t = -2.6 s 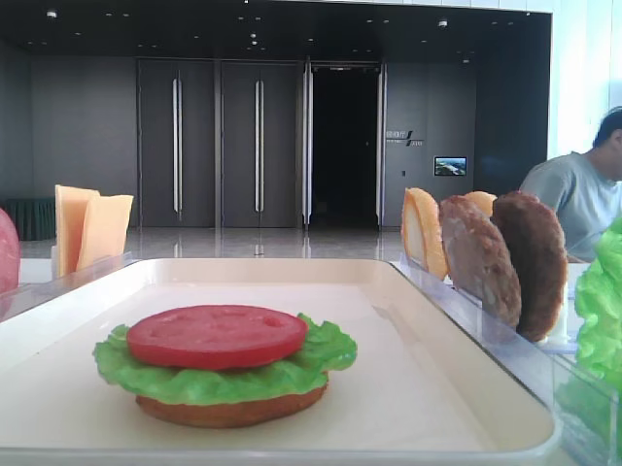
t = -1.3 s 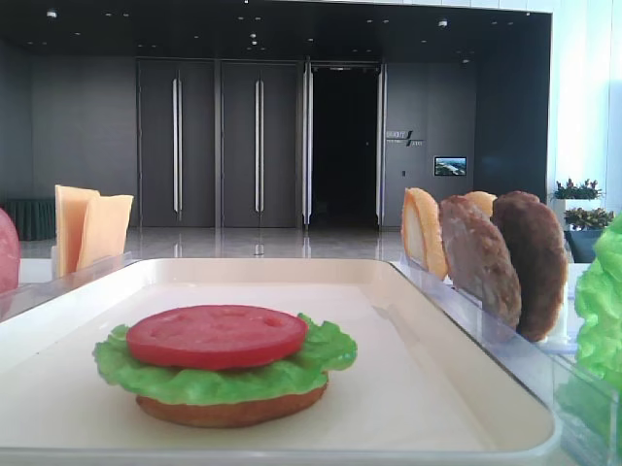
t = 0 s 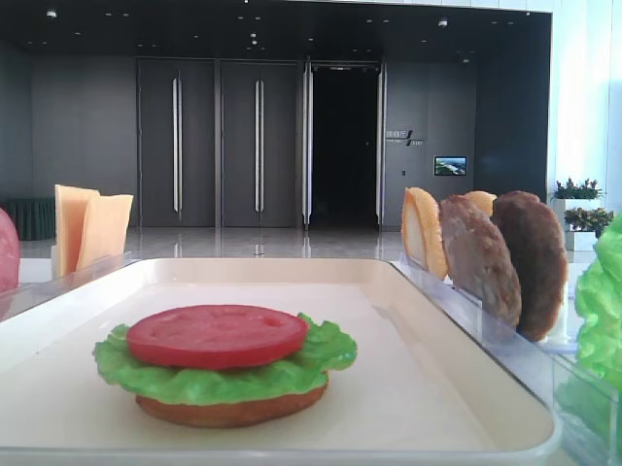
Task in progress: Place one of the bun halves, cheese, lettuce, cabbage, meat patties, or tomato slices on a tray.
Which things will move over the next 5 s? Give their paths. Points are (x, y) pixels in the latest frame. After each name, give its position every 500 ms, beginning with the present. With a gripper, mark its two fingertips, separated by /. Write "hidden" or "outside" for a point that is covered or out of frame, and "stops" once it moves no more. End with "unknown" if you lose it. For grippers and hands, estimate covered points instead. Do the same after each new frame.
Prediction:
robot's right gripper: outside outside outside (526, 13)/outside (387, 90)/(486, 117) (381, 128)/(479, 152) (383, 187)/(483, 206) (373, 188)/(469, 208) (376, 219)/(472, 236) (379, 245)/(472, 259) (400, 256)/(460, 263)

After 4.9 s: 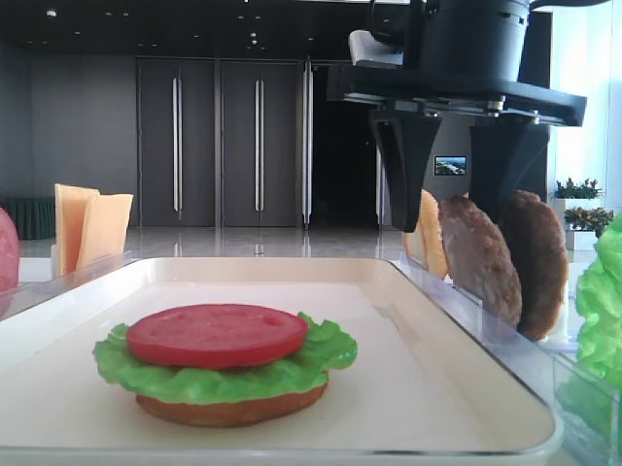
brown meat patty: (480, 265) (483, 271) (495, 262) (456, 151) (480, 114) (506, 79) (533, 48) (531, 15) (361, 0) (282, 1) (310, 61)
robot's right gripper: (391, 255)/(461, 264) (435, 260)/(459, 261) (447, 251)/(470, 253) (419, 119)/(440, 123) (407, 83)/(426, 87) (459, 18)/(481, 24) outside outside outside outside outside

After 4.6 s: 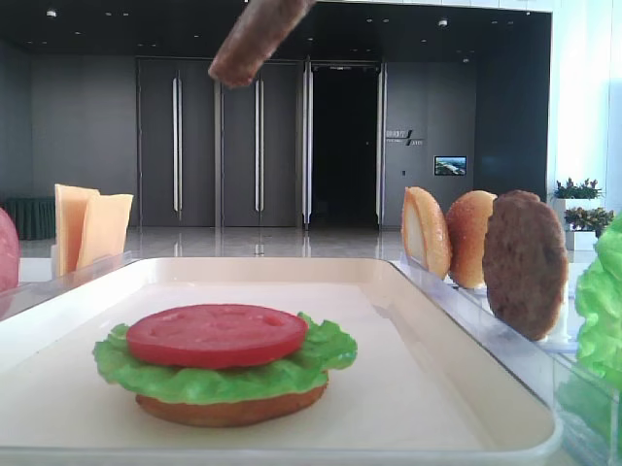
brown meat patty: (280, 2) (297, 80) (269, 149) (258, 190) (238, 193) (218, 195) (198, 207) (177, 233) (188, 242) (193, 256) (196, 271)
robot's right gripper: outside outside (242, 48)/(255, 77) (244, 117)/(257, 142) (213, 110)/(226, 135) (216, 115)/(229, 140) (175, 97)/(189, 124) (159, 135)/(172, 162) (183, 160)/(193, 186) (196, 162)/(206, 188) (193, 199)/(203, 224)

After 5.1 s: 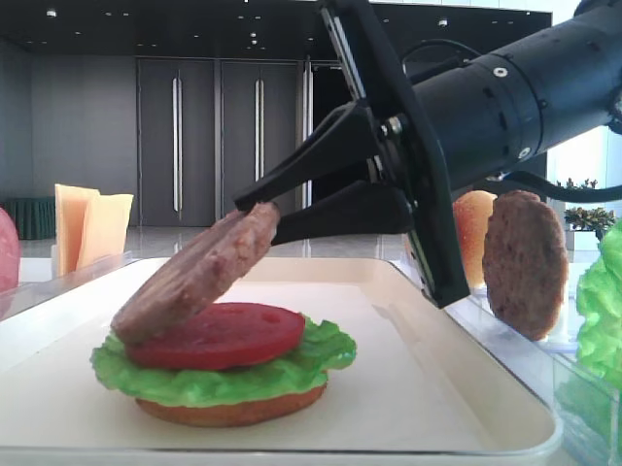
brown meat patty: (196, 274) (207, 271) (209, 276) (221, 292) (233, 309) (236, 314) stops
robot's right gripper: (194, 197)/(204, 223) (207, 197)/(216, 223) (213, 211)/(222, 235) (207, 193)/(240, 274) (200, 190)/(253, 309) (195, 190)/(252, 314) (199, 71)/(268, 203) (206, 71)/(291, 198) (339, 74)/(425, 118) (463, 61)/(541, 70) outside

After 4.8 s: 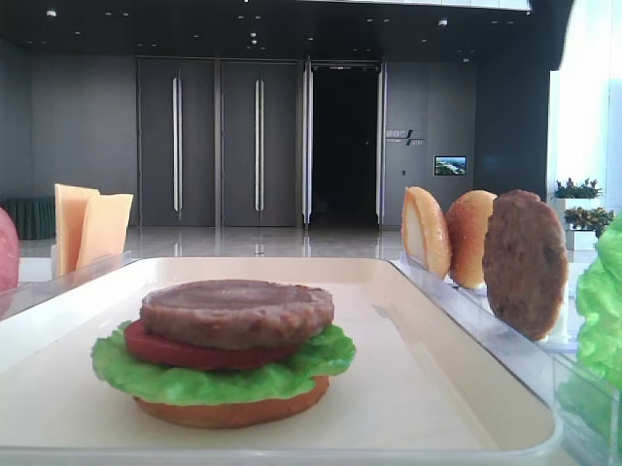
robot's right gripper: (568, 74)/outside outside outside outside stops

